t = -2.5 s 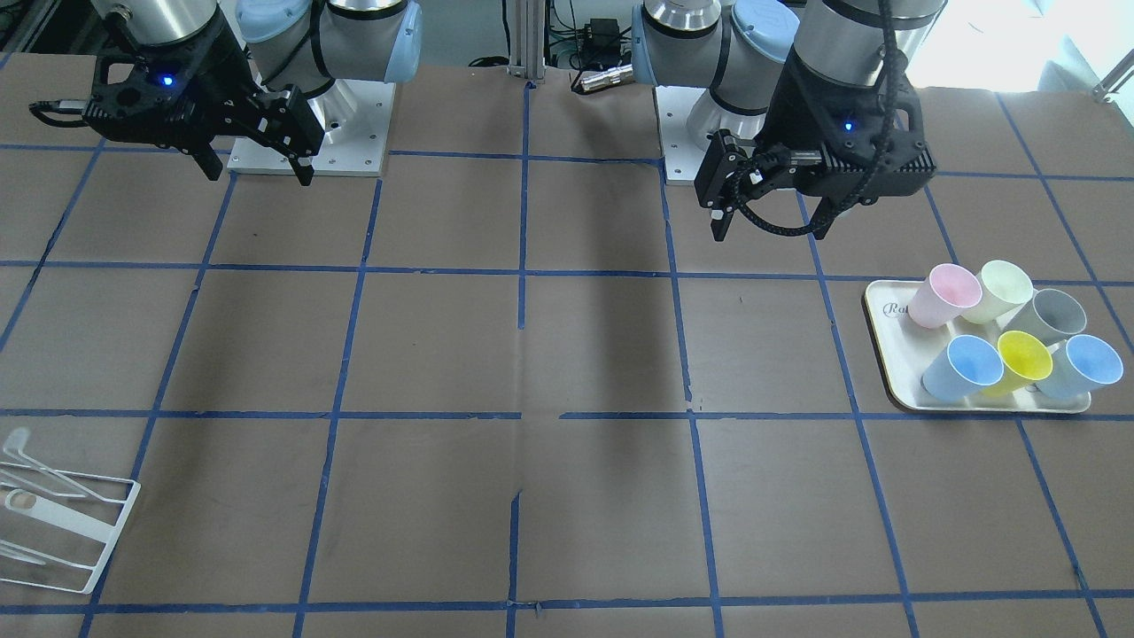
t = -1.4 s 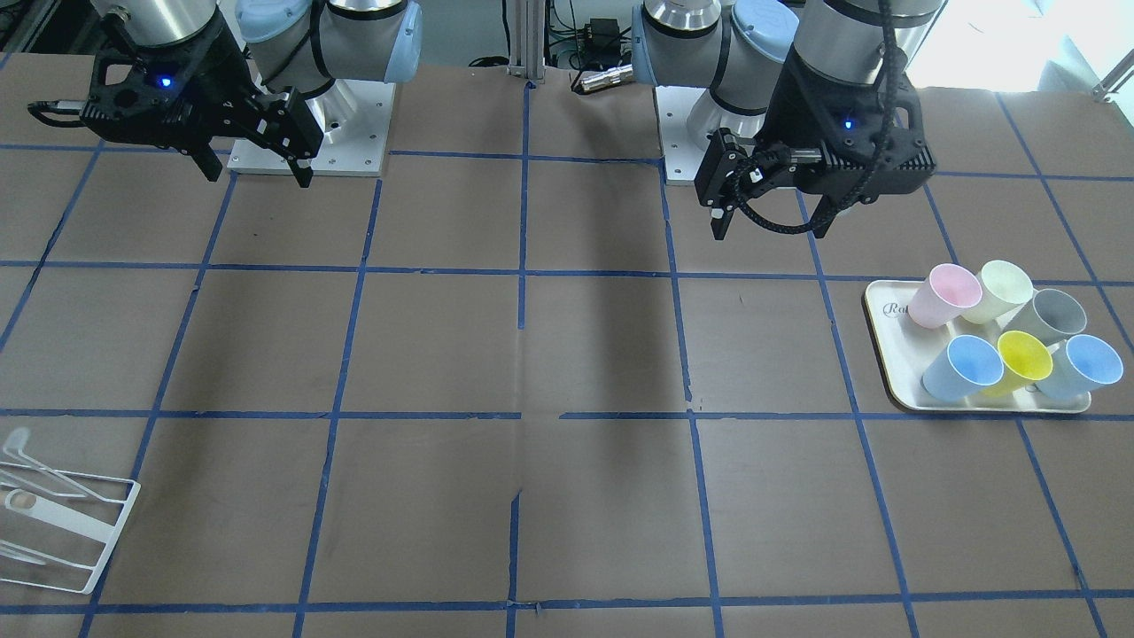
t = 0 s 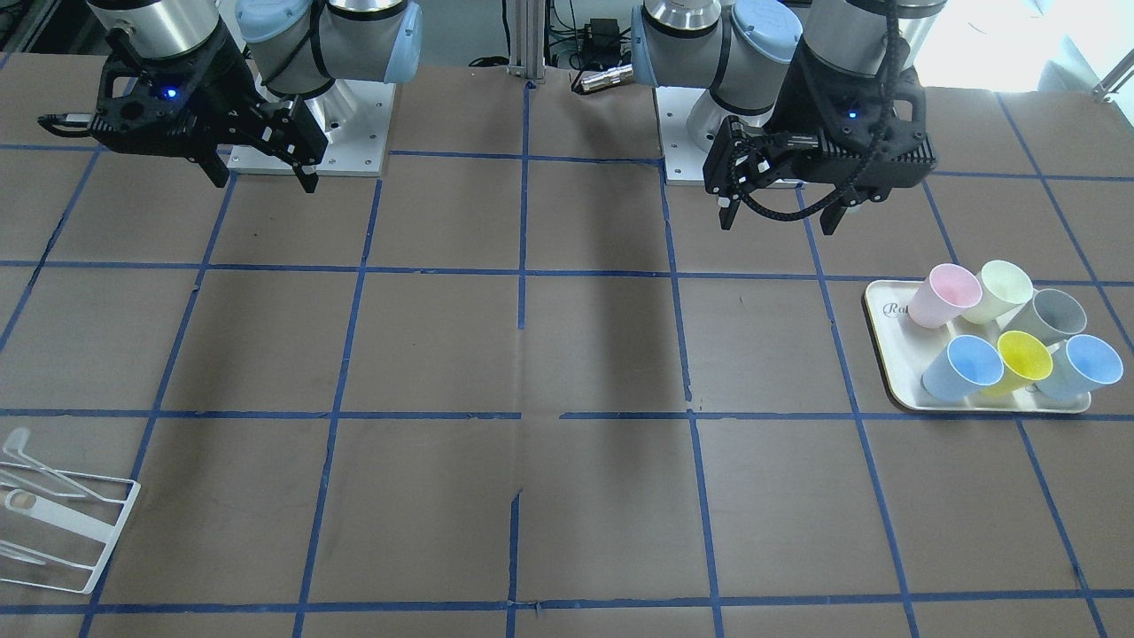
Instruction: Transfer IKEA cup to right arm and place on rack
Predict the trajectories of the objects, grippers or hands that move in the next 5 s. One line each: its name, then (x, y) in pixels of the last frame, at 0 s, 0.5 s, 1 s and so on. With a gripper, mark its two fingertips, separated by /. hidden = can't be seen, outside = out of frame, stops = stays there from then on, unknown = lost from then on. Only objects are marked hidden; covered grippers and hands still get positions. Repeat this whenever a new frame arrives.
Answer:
grey plastic cup: (1047, 321) (1047, 321) (1047, 321) (1047, 321) (1047, 321) (1047, 321) (1047, 321) (1047, 320) (1047, 318) (1065, 307) (1055, 285)
robot's left gripper: (820, 230)/(728, 225) (902, 239)/(811, 238) (1088, 263)/(1007, 264) outside/(1118, 301) outside/(1123, 321) (1131, 323)/(1079, 318) (1104, 328)/(1052, 324) (1090, 324)/(1048, 320) (1073, 323)/(1061, 322) (1085, 318)/(1083, 318) (1123, 276)/(1121, 275)
robot's right gripper: (309, 187)/(229, 181) (310, 187)/(230, 182) (337, 195)/(267, 199) (352, 171)/(316, 203) (369, 143)/(370, 198) (381, 129)/(394, 197) (421, 124)/(417, 198) (456, 121)/(450, 196) (525, 127)/(509, 203) (525, 147)/(509, 220) (503, 140)/(492, 216)

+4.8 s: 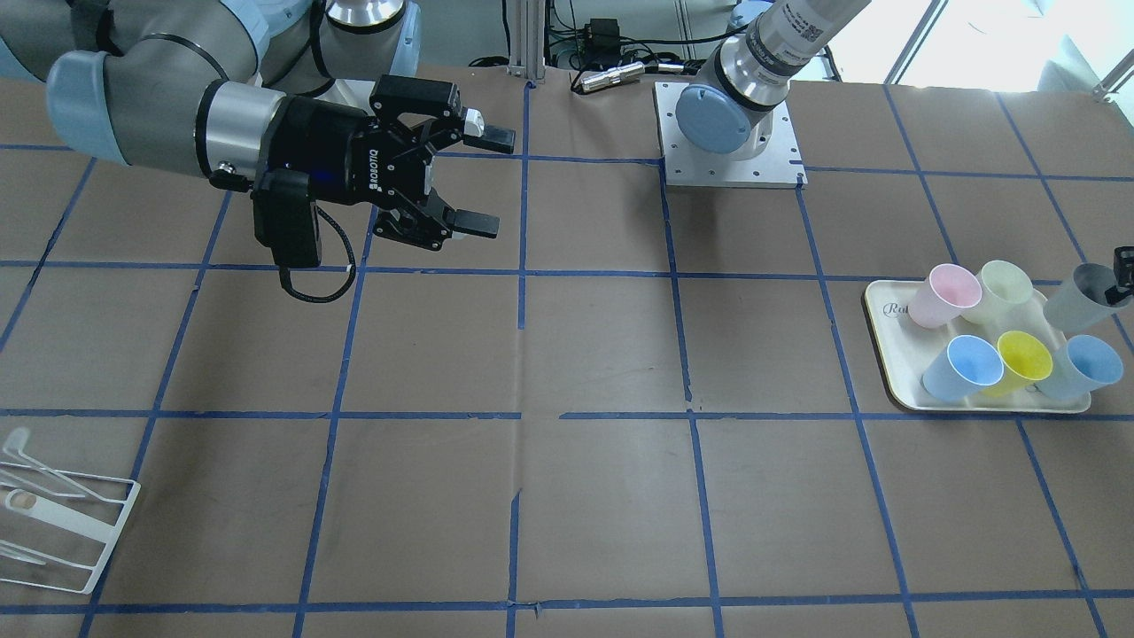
grey plastic cup: (1081, 298) (1027, 271) (972, 244) (886, 227) (772, 218) (698, 201) (646, 180) (594, 159) (589, 155) stops
robot's left gripper: (1107, 303)/(1106, 303) (1126, 250)/(1124, 249) (1018, 257)/(1017, 256) (885, 244)/(885, 242) (755, 237)/(755, 235) (659, 236)/(659, 234) (614, 210)/(614, 208) (599, 194)/(599, 192) (591, 192)/(591, 189) (591, 191)/(591, 184) (604, 217)/(605, 146)
robot's right gripper: (511, 147)/(497, 223) (500, 130)/(494, 203) (505, 111)/(504, 181) (506, 126)/(506, 185) (509, 122)/(509, 177) (514, 138)/(512, 185) (526, 149)/(522, 190) (535, 134)/(530, 176) (549, 142)/(542, 181) (556, 145)/(550, 175) (557, 143)/(551, 173)

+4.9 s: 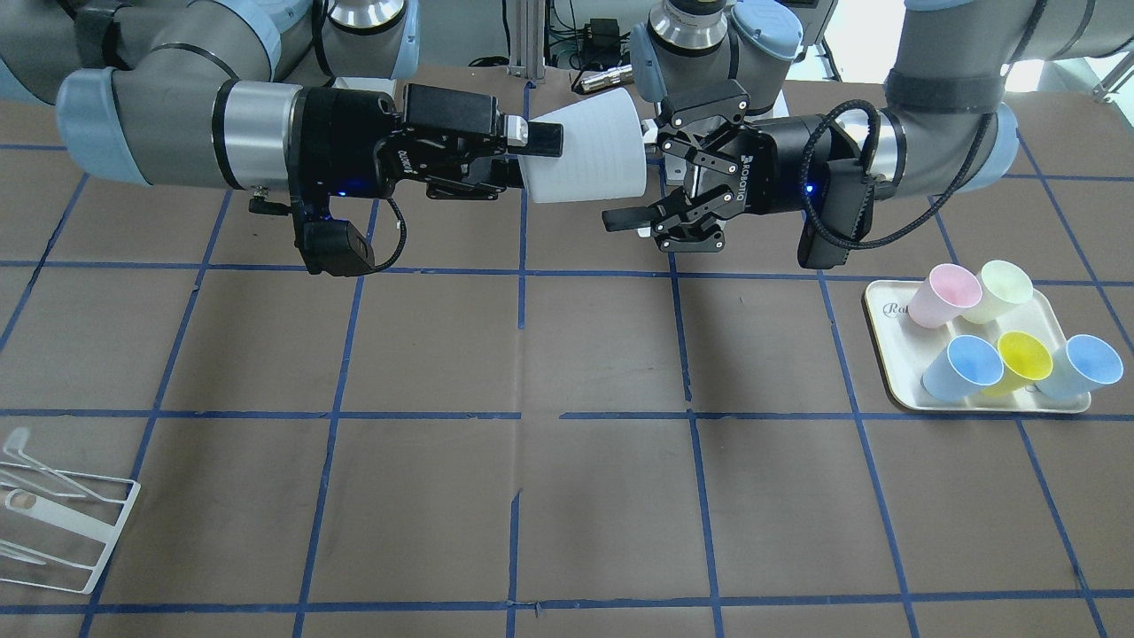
grey plastic cup: (587, 149) (582, 146) (571, 133) (534, 202) (491, 289) (401, 341) (284, 326) (150, 330) (72, 345) (45, 371) (34, 399)
robot's left gripper: (599, 212)/(600, 153) (640, 204)/(644, 129) (730, 184)/(736, 118) (751, 219)/(747, 166) (757, 280)/(722, 249) (771, 314)/(704, 303) (802, 283)/(718, 283) (803, 267)/(716, 264) stops
robot's right gripper: (557, 142)/(551, 172) (551, 139)/(546, 170) (536, 123)/(535, 158) (522, 158)/(512, 196) (484, 268)/(459, 285) (406, 335)/(372, 331) (301, 316)/(250, 307) (181, 315)/(119, 306) (81, 334)/(13, 328) (46, 380)/outside (31, 394)/outside

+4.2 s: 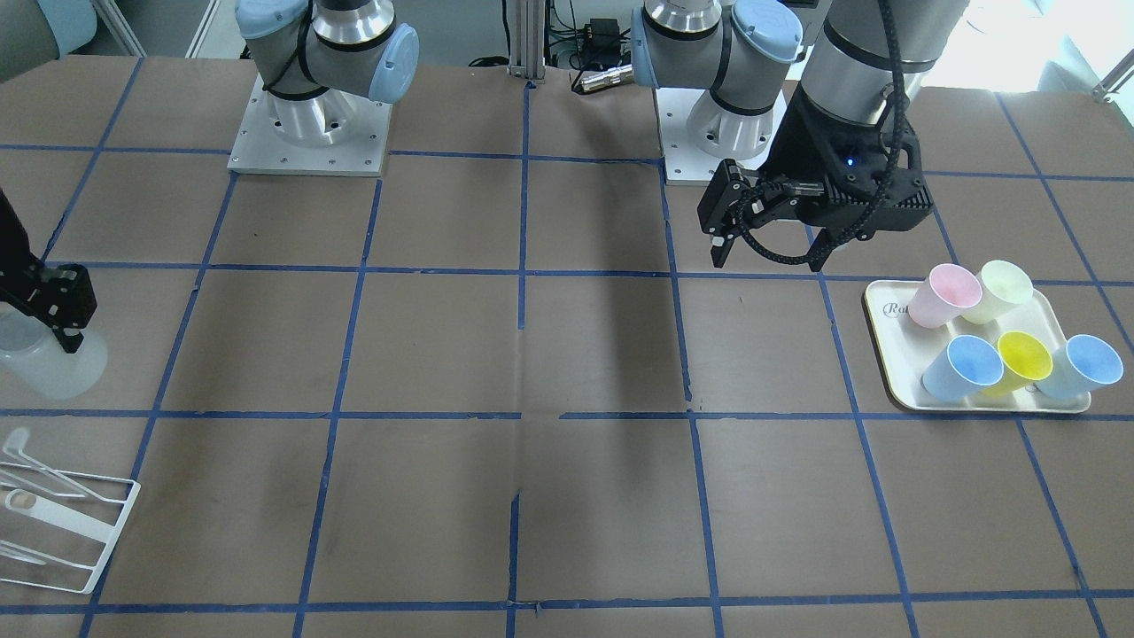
grey plastic cup: (51, 354) (40, 383) (29, 412) (22, 435) (25, 443) (30, 449) (41, 449) (51, 450) stops
robot's right gripper: (59, 356)/outside (42, 388)/outside (30, 401)/outside (32, 417)/outside (36, 430)/outside (44, 437)/outside (53, 443)/outside (59, 444)/outside (61, 435)/outside (58, 369)/outside (128, 272)/(43, 270)

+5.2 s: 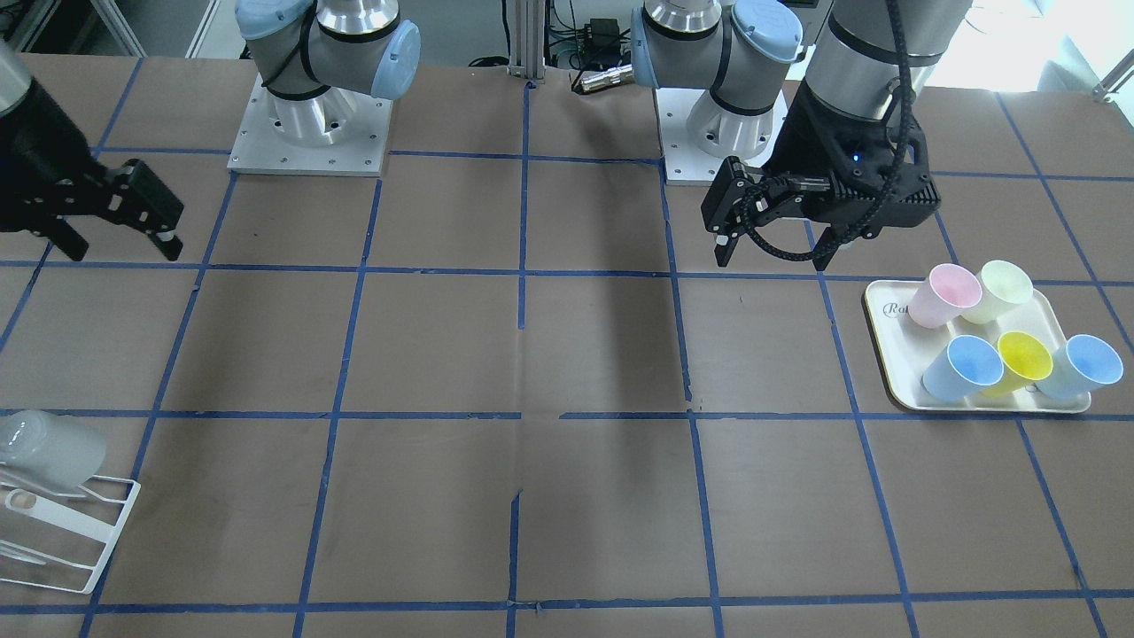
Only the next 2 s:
robot's right gripper: (172, 253)/(86, 253) (275, 185)/(189, 190) (319, 180)/(239, 181) (311, 175)/(231, 171) (312, 160)/(231, 158)

